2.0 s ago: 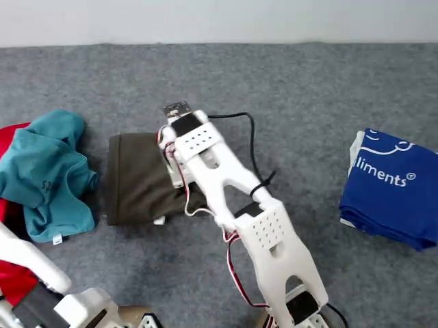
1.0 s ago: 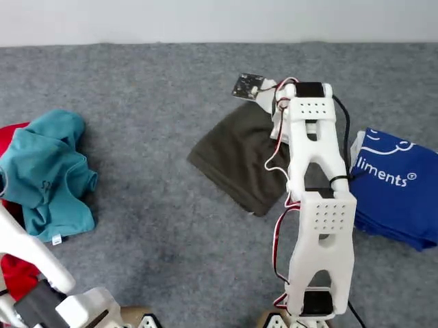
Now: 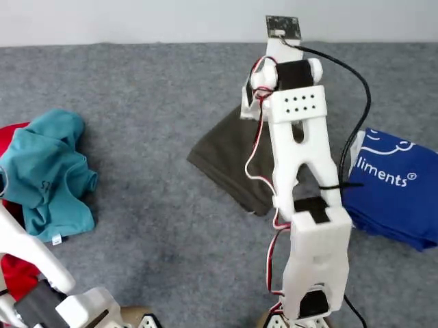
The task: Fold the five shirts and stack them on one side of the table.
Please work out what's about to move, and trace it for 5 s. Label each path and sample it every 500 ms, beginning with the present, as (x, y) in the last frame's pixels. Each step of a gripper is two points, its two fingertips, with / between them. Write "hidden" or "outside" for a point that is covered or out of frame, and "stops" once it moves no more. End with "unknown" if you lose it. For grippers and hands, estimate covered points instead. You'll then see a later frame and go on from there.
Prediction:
dark olive shirt: (251, 154) (251, 154) (251, 153) (254, 155) (308, 157) (359, 159) (384, 171) (394, 185) stops
right gripper: (264, 120)/(284, 120) (258, 139)/(283, 150) (272, 145)/(283, 151) (283, 143)/(290, 146) (329, 135)/(334, 137) (379, 139)/(384, 141) (411, 153)/(417, 155) (424, 167)/(430, 170) (402, 166)/(412, 169) (380, 166)/(394, 169) (362, 169)/(378, 170)

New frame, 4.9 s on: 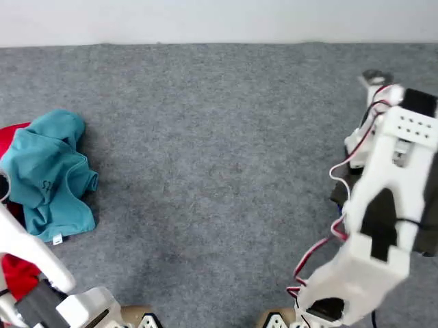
teal shirt: (49, 176) (49, 176) (55, 173) (68, 165) (103, 162) (165, 173) (202, 180) stops
left gripper: outside outside (61, 187)/(78, 194) (102, 173)/(112, 177) (169, 160)/(176, 163) (221, 164)/(233, 172) (228, 172)/(244, 182) (170, 182)/(185, 194) (111, 192)/(127, 205) (89, 198)/(105, 212) (88, 200)/(103, 214)
right gripper: (363, 166)/(379, 168) (357, 180)/(372, 180) (355, 188)/(369, 187) (358, 188)/(373, 187) (360, 189)/(374, 187) (357, 193)/(372, 191) stops

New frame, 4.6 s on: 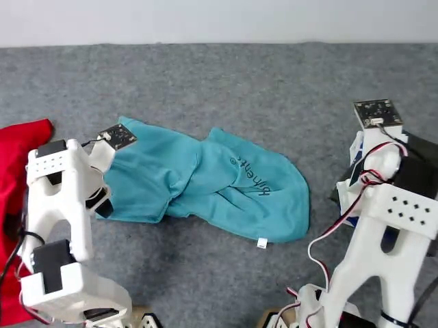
teal shirt: (202, 180) (202, 180) (202, 180) (202, 180) (201, 182) (199, 184) (198, 186) (198, 186) (199, 184) (199, 174) (200, 165)
left gripper: (90, 198)/(105, 213) (88, 200)/(103, 214) (90, 206)/(104, 219) (100, 215)/(107, 220) (96, 216)/(101, 220) (87, 215)/(92, 219) (82, 215)/(87, 219) (83, 217)/(88, 221) (81, 213)/(86, 217) (67, 188)/(72, 191) (53, 162)/(58, 164)
right gripper: (356, 195)/(370, 193) (356, 195)/(370, 193) (356, 195)/(370, 193) (356, 195)/(370, 193) (321, 179)/(336, 174) (276, 159)/(292, 152) (241, 146)/(257, 138) (221, 145)/(234, 137) (207, 137)/(219, 129) (224, 102)/(233, 96) (242, 67)/(248, 63)

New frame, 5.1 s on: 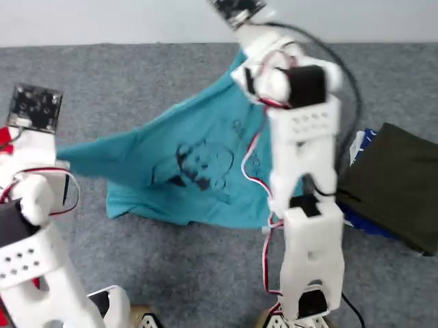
teal shirt: (200, 163) (174, 108) (216, 128) (210, 147) (205, 166) (204, 163) (203, 182) (203, 195) (203, 202) (203, 208) (205, 208)
left gripper: (50, 157)/(55, 159) (5, 50)/(12, 53) outside outside (99, 47)/(105, 51) (102, 49)/(107, 53) (117, 101)/(122, 105) (119, 153)/(124, 158) (119, 205)/(125, 208) (119, 246)/(126, 250) (110, 247)/(122, 254)
right gripper: (245, 60)/(250, 57) (331, 24)/(337, 21) (426, 53)/(433, 51) (376, 70)/(382, 67) (326, 87)/(331, 84) (306, 83)/(311, 79) (302, 106)/(306, 103) (301, 140)/(306, 136) (302, 165)/(307, 161) (304, 185)/(309, 181) (306, 194)/(315, 185)

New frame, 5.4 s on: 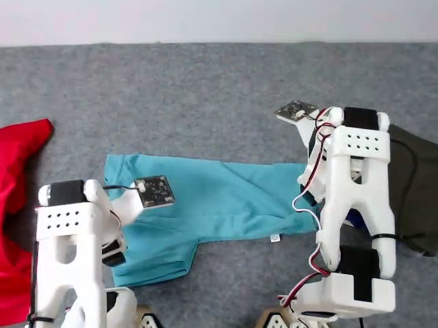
left gripper: (103, 247)/(118, 258) (108, 238)/(121, 248) (114, 229)/(124, 238) (118, 220)/(127, 228) (122, 215)/(132, 223) (118, 211)/(128, 219) (101, 210)/(112, 217) (84, 209)/(96, 215) (59, 214)/(71, 218) (53, 228)/(66, 231) (47, 240)/(60, 242)
right gripper: (309, 200)/(320, 189) (299, 189)/(311, 179) (290, 178)/(302, 169) (282, 169)/(293, 161) (278, 165)/(289, 157) (273, 160)/(285, 152) (268, 153)/(279, 145) (262, 146)/(274, 138) (238, 158)/(249, 149) (198, 215)/(204, 202) (173, 260)/(176, 244)

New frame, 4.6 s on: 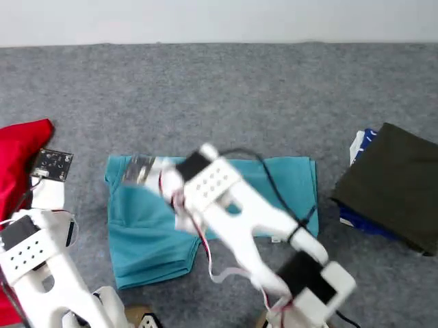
teal shirt: (203, 207) (203, 207) (203, 207) (204, 206) (205, 205) (209, 200) (211, 197) stops
left gripper: (52, 231)/(65, 234) (45, 243)/(58, 244) (42, 245)/(55, 246) (42, 245)/(55, 246) (42, 245)/(55, 246) (42, 245)/(55, 246) (42, 245)/(55, 246) (48, 243)/(61, 244) stops
right gripper: (190, 226)/(195, 213) (169, 268)/(171, 251) (164, 278)/(164, 261) (157, 264)/(157, 252) (148, 242)/(149, 235) (152, 207)/(155, 202) (160, 177)/(168, 167) (131, 215)/(134, 207) (155, 169)/(160, 162) (131, 202)/(135, 195) (162, 172)/(167, 165)

